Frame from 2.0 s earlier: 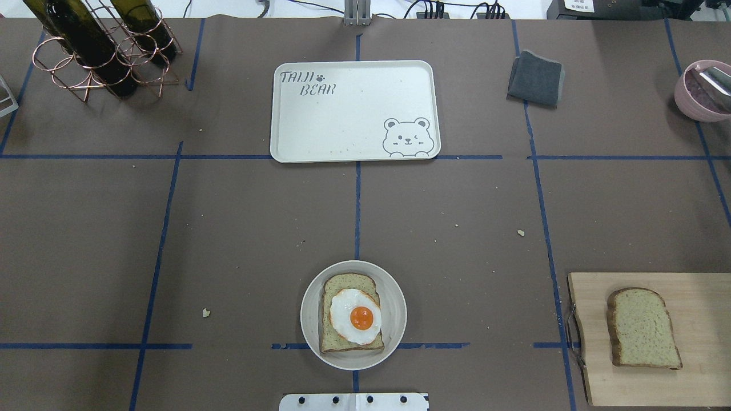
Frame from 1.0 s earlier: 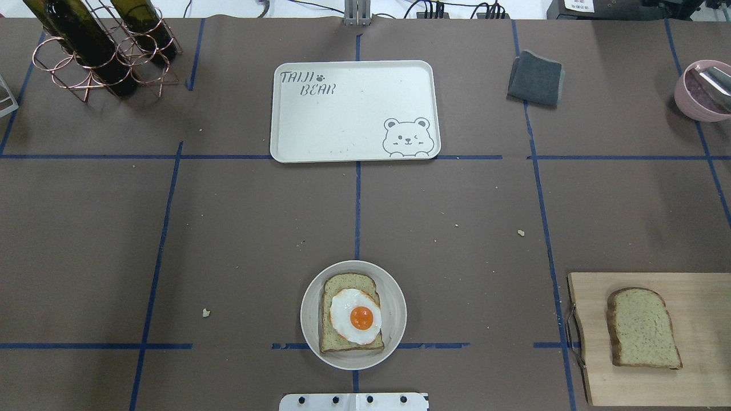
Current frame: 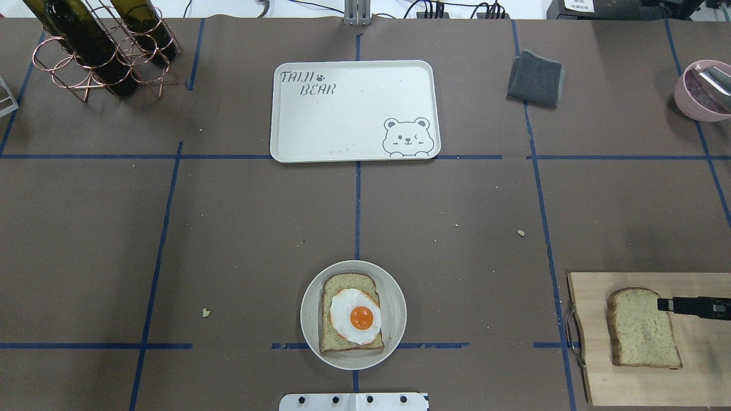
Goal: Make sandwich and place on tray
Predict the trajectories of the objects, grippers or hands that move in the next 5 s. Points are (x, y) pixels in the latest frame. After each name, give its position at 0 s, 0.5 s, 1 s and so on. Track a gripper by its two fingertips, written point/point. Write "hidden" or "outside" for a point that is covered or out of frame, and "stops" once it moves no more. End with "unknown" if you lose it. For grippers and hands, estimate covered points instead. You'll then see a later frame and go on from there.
plain bread slice: (643, 328) (643, 328) (643, 328) (631, 329) (619, 330) (575, 326) (480, 313) (385, 300) (341, 296) stops
robot's right gripper: (660, 306)/(694, 310) (659, 319)/(687, 320) (656, 326)/(682, 327) (659, 328)/(669, 328) (657, 330)/(659, 329) (612, 324)/(613, 324) (477, 292)/(479, 292) (377, 293)/(379, 293) (362, 293)/(365, 293) (369, 297)/(372, 297) (393, 254)/(419, 259)

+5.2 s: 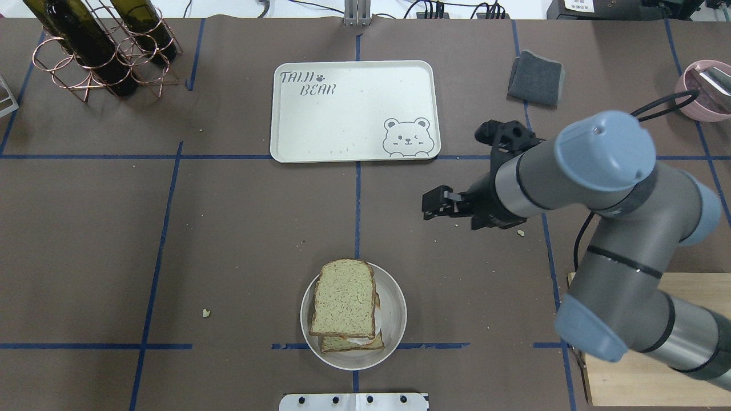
plain bread slice: (344, 299) (344, 299) (344, 299) (344, 299) (344, 299) (344, 299) (346, 304) (351, 313) (362, 232) (376, 137) (371, 120)
round white plate: (353, 314) (353, 314) (353, 314) (353, 314) (353, 314) (353, 314) (354, 317) (356, 318) (364, 238) (372, 146) (369, 132)
bread slice with egg topping: (351, 314) (351, 314) (351, 314) (351, 314) (351, 314) (351, 314) (352, 317) (354, 320) (362, 240) (372, 149) (370, 134)
fried egg: (355, 315) (355, 315) (355, 315) (355, 315) (355, 315) (355, 315) (355, 315) hidden hidden (376, 151) (373, 135)
robot's left gripper: outside outside (18, 92)/(43, 122) (195, 196)/(225, 211) (259, 291)/(292, 295) (291, 320)/(312, 321) (303, 321)/(315, 321) (309, 318)/(310, 318) (312, 248)/(314, 248) (327, 143)/(329, 143) (334, 109)/(335, 109)
robot's right gripper: (427, 220)/(467, 228) (585, 176)/(630, 174) outside outside outside outside outside outside stops

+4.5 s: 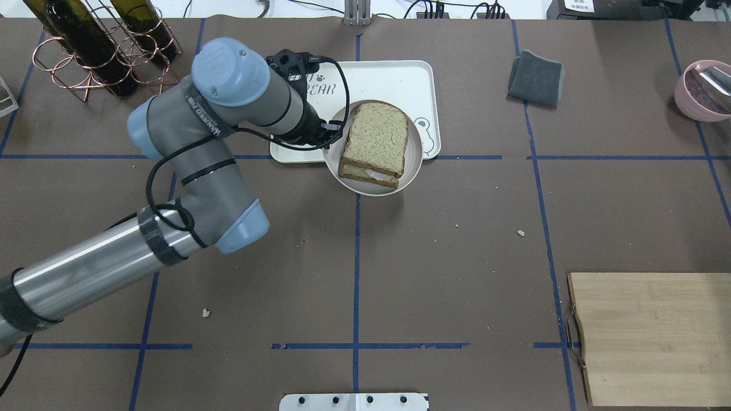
plain bread slice: (376, 138) (371, 121) (367, 104) stops
round white plate: (372, 147) (369, 133) (366, 119) stops
bread slice with egg topping: (372, 150) (370, 135) (367, 120) stops
fried egg: (376, 152) (373, 136) (370, 120) stops
robot's left gripper: (326, 148)/(328, 148) (334, 109)/(335, 109) (329, 104)/(331, 104) (274, 84)/(303, 88) (184, 91)/(225, 105) (46, 108)/(85, 132) outside outside outside outside outside

